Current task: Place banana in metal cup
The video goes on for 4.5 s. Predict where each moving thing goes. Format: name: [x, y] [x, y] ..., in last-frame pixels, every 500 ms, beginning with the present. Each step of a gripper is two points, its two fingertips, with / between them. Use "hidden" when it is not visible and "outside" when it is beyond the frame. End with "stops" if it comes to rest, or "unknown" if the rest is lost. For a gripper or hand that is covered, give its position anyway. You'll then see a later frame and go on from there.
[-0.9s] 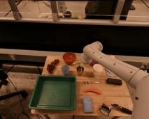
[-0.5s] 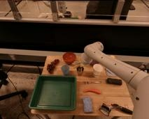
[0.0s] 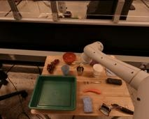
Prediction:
robot's right gripper: [80, 64]/[79, 63] [78, 65]/[78, 64] [77, 67]/[77, 66] [78, 67]/[78, 66] [80, 70]/[79, 65] [81, 71]/[79, 64] [83, 72]/[80, 64] [85, 73]/[82, 61] [86, 74]/[82, 61] [88, 73]/[85, 60]

